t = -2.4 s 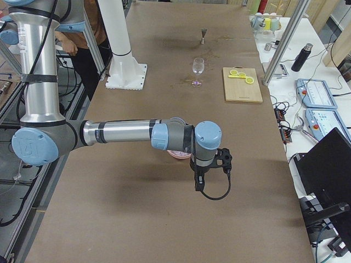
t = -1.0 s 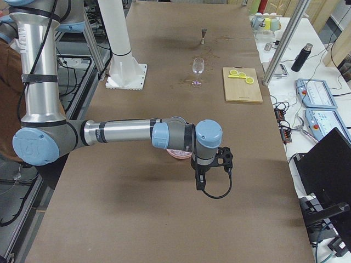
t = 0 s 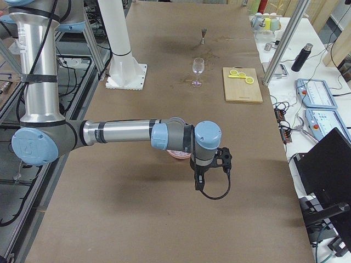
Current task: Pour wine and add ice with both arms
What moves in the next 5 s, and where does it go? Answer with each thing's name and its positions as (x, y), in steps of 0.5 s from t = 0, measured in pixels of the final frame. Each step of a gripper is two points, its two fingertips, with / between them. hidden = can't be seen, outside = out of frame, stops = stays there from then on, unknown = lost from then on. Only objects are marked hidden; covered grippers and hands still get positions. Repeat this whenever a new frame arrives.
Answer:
robot's left gripper: outside outside (197, 4)/(199, 7) (191, 13)/(194, 17) (187, 22)/(190, 27) (189, 31)/(192, 37) (191, 32)/(194, 38) (194, 34)/(197, 40) (197, 34)/(201, 40) (201, 35)/(205, 41) (201, 35)/(205, 41)

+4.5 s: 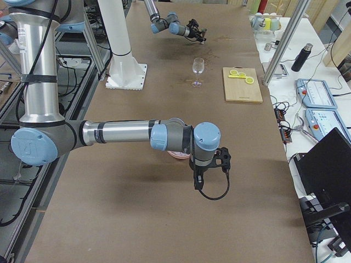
steel jigger: (203, 36) (203, 36) (204, 35) (205, 29) (205, 25) (203, 27) (199, 31) (195, 35) (190, 40) (189, 43) (191, 45)
robot's left gripper: (201, 35)/(205, 41) (201, 35)/(205, 41) (203, 36)/(205, 38) (205, 32)/(206, 33) (207, 23)/(208, 25) (206, 29)/(206, 30) (199, 40)/(198, 41) (196, 43)/(195, 45) (192, 45)/(190, 47) (189, 48)/(188, 50) (190, 49)/(188, 51)

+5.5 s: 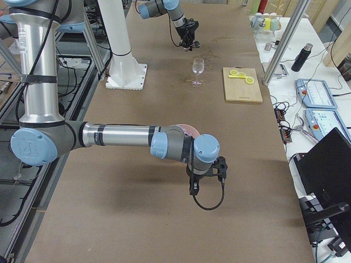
steel jigger: (192, 47) (192, 45) (191, 43) (191, 41) (191, 39) (192, 36) (192, 34) (193, 32) (194, 29) (196, 26) (199, 23)
robot's left gripper: (193, 49)/(191, 52) (193, 49)/(191, 51) (192, 46)/(190, 48) (191, 43)/(189, 45) (191, 41)/(189, 44) (193, 39)/(191, 42) (192, 32)/(191, 35) (193, 30)/(191, 32) (193, 31)/(192, 34) (197, 29)/(196, 31) (202, 27)/(201, 29)
robot's right gripper: (192, 170)/(192, 190) (193, 169)/(194, 189) (196, 166)/(196, 186) (196, 165)/(197, 185) (196, 165)/(197, 185) (196, 166)/(197, 186) (196, 166)/(197, 186) (196, 165)/(197, 185) (197, 163)/(198, 183) (198, 161)/(200, 181) (199, 159)/(201, 179)

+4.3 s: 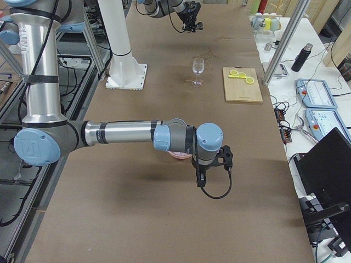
steel jigger: (195, 27) (198, 24) (201, 21) (201, 24) (200, 28) (199, 32) (197, 35) (195, 39) (194, 42) stops
robot's left gripper: (195, 31)/(194, 33) (201, 27)/(200, 30) (202, 24)/(202, 26) (203, 23)/(204, 24) (204, 25)/(205, 26) (199, 34)/(200, 35) (195, 38)/(196, 39) (195, 42)/(196, 43) (195, 42)/(196, 44) (194, 41)/(196, 45) (192, 39)/(196, 45)
robot's right gripper: (198, 162)/(199, 182) (199, 160)/(201, 180) (200, 157)/(202, 177) (200, 156)/(202, 176) (200, 154)/(203, 173) stops

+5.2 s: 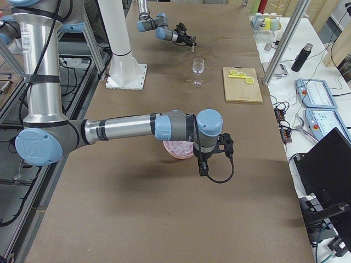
robot's left gripper: (191, 39)/(195, 45) (186, 34)/(190, 41) (184, 25)/(187, 33) (194, 14)/(195, 24) (211, 8)/(209, 16) (216, 5)/(215, 12) stops
robot's right gripper: (199, 153)/(202, 172) (199, 153)/(201, 172) (200, 147)/(204, 166) (201, 130)/(204, 147) (197, 114)/(200, 130) (192, 119)/(198, 131) (188, 127)/(196, 138) (182, 130)/(190, 140) (180, 133)/(187, 142) (181, 136)/(185, 142) (184, 138)/(185, 139)

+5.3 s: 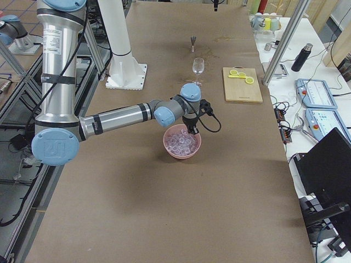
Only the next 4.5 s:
clear ice cube: (182, 140) (182, 140) (182, 140) (182, 140) (182, 140) (182, 140) (182, 140) (184, 136) (187, 133) (203, 110)
robot's right gripper: (190, 132)/(190, 132) (193, 128)/(193, 128) (188, 134)/(188, 134) (183, 131)/(191, 139) (181, 133)/(189, 141) (179, 135)/(187, 143) (180, 137)/(186, 143) (181, 139)/(184, 142) (187, 132)/(189, 135) (200, 109)/(202, 113)

